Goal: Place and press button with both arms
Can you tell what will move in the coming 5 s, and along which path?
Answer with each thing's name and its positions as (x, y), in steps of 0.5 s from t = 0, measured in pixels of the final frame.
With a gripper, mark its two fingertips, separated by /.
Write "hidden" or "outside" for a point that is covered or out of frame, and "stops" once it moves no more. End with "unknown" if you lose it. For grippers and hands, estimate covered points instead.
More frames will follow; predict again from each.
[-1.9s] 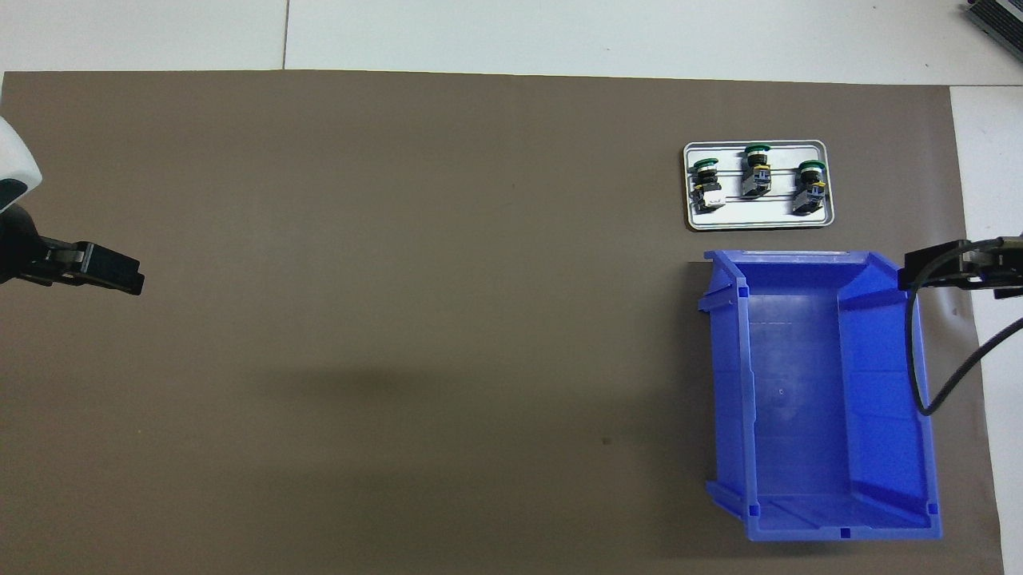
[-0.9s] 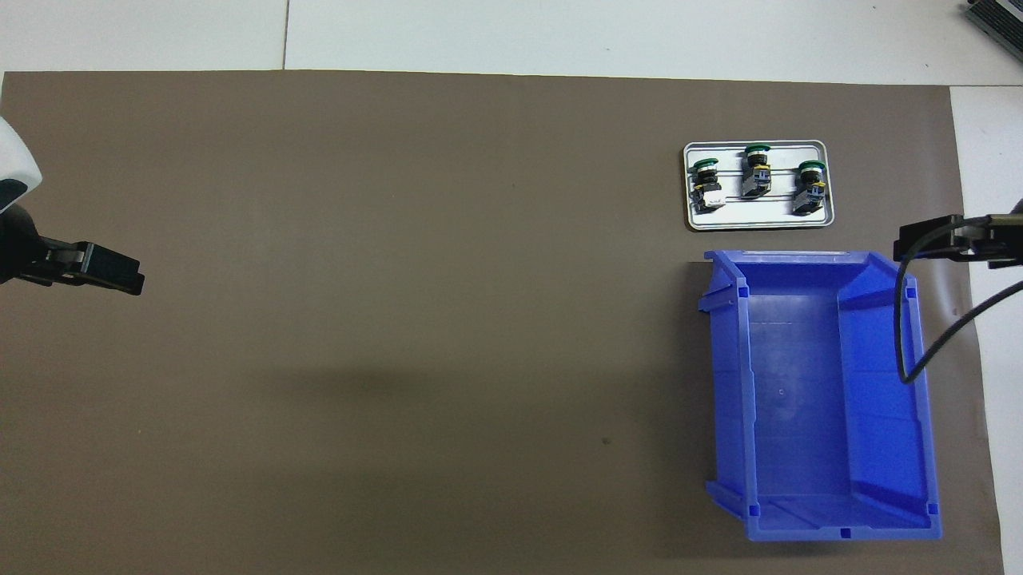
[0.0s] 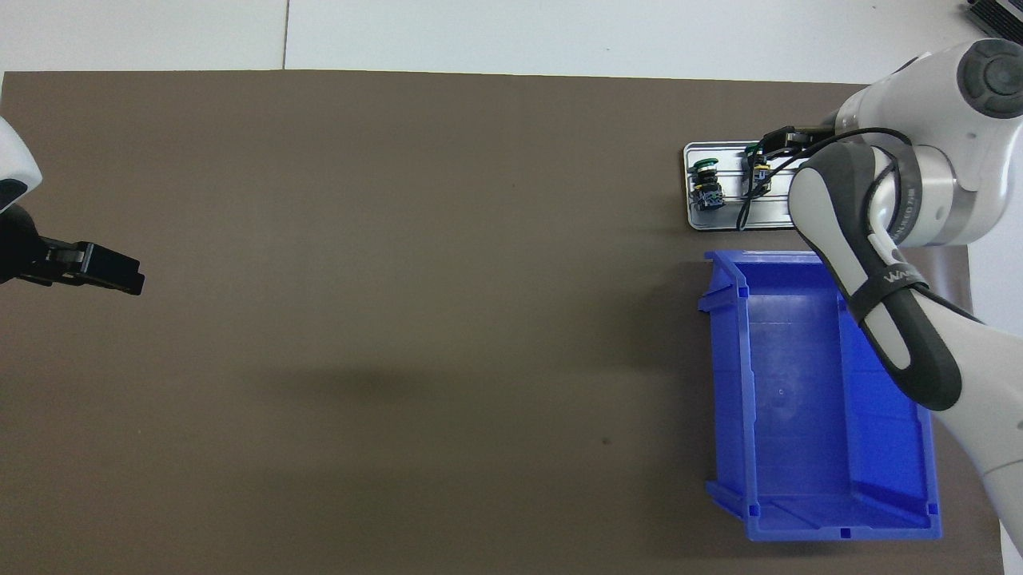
green push button: (756, 171) (756, 171) (756, 171) (765, 153) (735, 140) (603, 185) hidden (452, 283) (451, 293) hidden hidden
robot's left gripper: (132, 283)/(47, 276) (132, 283)/(47, 276) (132, 283)/(47, 276) (132, 283)/(47, 276) (132, 283)/(47, 276) (132, 283)/(47, 276) (135, 284)/(51, 275) (142, 284)/(58, 275) (172, 287)/(89, 273) (262, 282)/(188, 259) (327, 292)/(274, 241)
robot's right gripper: (831, 158)/(771, 154) (795, 160)/(740, 156) (776, 176)/(738, 172) (778, 153)/(760, 149) (743, 145)/(729, 127) (602, 201)/(597, 178) (504, 275)/(499, 255) (463, 288)/(460, 268) (451, 312)/(448, 293) (457, 325)/(446, 272) (566, 269)/(535, 211)

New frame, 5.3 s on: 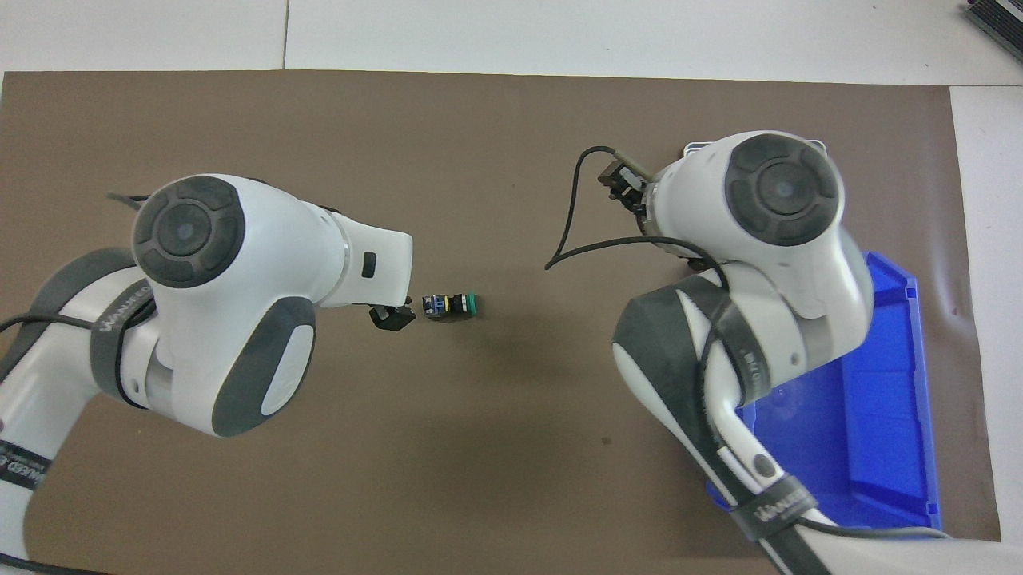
robot's left gripper: (400, 298)/(358, 242) (446, 320)/(420, 259) (479, 325)/(458, 268) (489, 325)/(470, 272) (488, 325)/(470, 273) (483, 332)/(466, 280) (482, 334)/(466, 284) (479, 317)/(473, 292) (478, 310)/(473, 288) (468, 288)/(460, 267) (446, 263)/(434, 243)
robot's right gripper: (669, 243)/(619, 195) (879, 224)/(806, 194) (983, 273)/(896, 248) outside/(938, 266) (1021, 289)/(933, 269) (1016, 284)/(925, 273) stops

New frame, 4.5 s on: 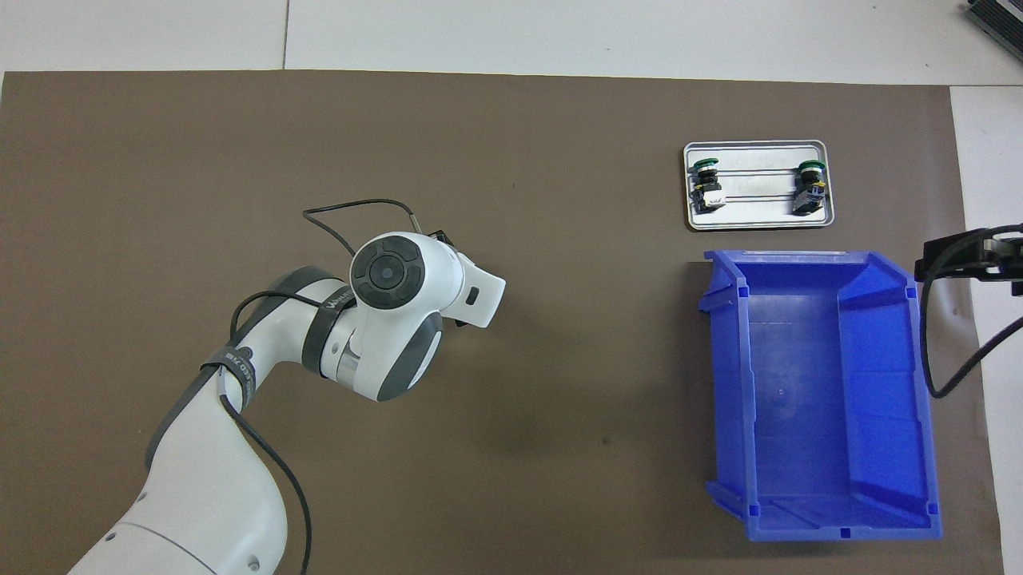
green push button: hidden hidden (413, 255) (396, 262) (372, 280) (347, 310) (342, 322) (355, 310) (381, 313) (403, 317) (413, 320)
robot's left gripper: (469, 288)/(460, 267) (446, 263)/(434, 243) (428, 262)/(417, 243) (413, 266)/(402, 247) (396, 282)/(387, 262) (348, 326)/(342, 305) (343, 329)/(338, 306) (370, 313)/(364, 290) (417, 317)/(410, 293) (422, 320)/(415, 297) (429, 322)/(422, 300)

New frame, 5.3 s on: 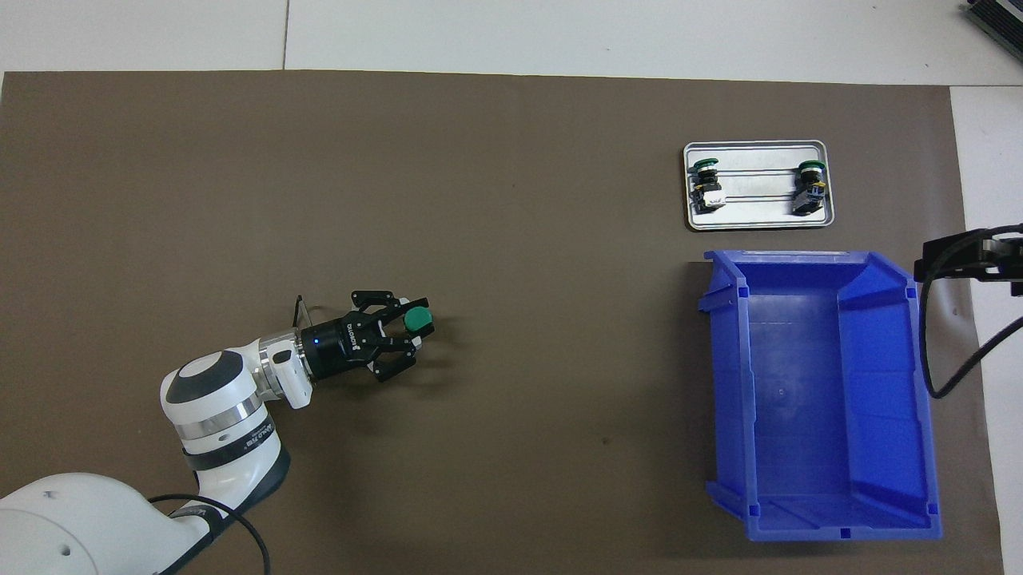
robot's left gripper: (433, 322)/(426, 300) (433, 327)/(422, 296) (426, 332)/(408, 282) (413, 299)/(397, 248) (401, 266)/(391, 219) (364, 269)/(344, 226) (381, 293)/(328, 268) (397, 295)/(339, 290) (389, 305)/(388, 305) (403, 308)/(403, 308) (413, 320)/(412, 320)

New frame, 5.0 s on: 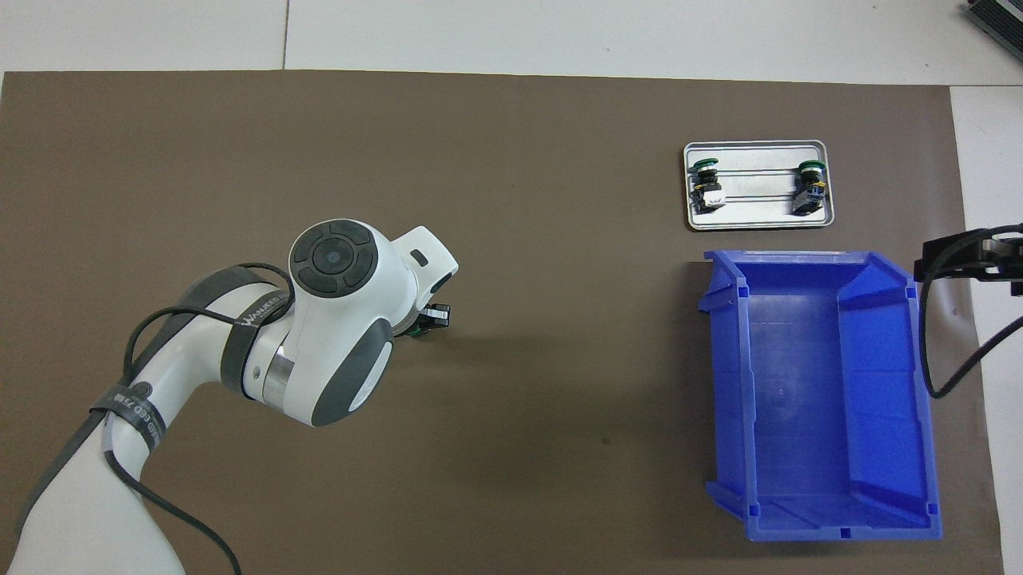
robot's left gripper: (413, 320)/(412, 320) (415, 320)/(414, 320) (409, 316)/(409, 316) (315, 267)/(314, 267) (181, 254)/(130, 256) (129, 262)/(42, 263) (142, 262)/(54, 261) (151, 253)/(65, 253) (127, 255)/(40, 257) stops
robot's right gripper: (1013, 285)/(922, 272) (1013, 285)/(922, 272) (1013, 285)/(922, 272) (996, 287)/(907, 276) (768, 273)/(689, 266) (545, 279)/(477, 274) (445, 306)/(382, 310) (435, 300)/(377, 312) (439, 309)/(384, 324) (424, 314)/(398, 321) (428, 312)/(403, 318)

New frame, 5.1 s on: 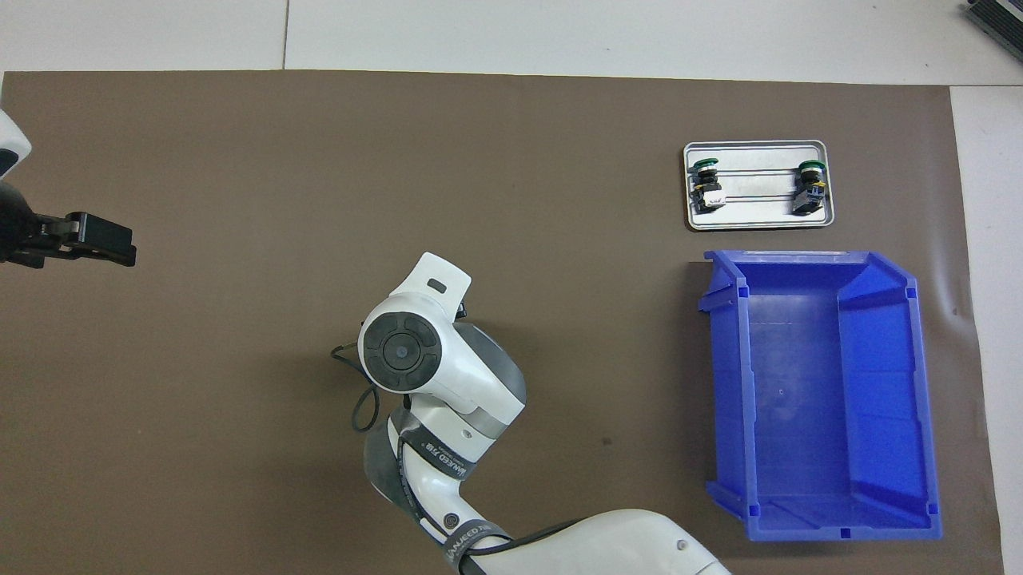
green push button: hidden hidden (782, 225) (800, 292) (800, 324) (789, 330) stops
robot's right gripper: (431, 307)/(405, 313) (584, 217)/(552, 218) (790, 212)/(757, 218) (813, 288)/(785, 293) (808, 320)/(782, 324) (800, 327)/(772, 330) (832, 305)/(774, 311) (898, 276)/(828, 276) (1018, 275)/(932, 267) (1015, 272)/(929, 265) (1017, 266)/(926, 263)

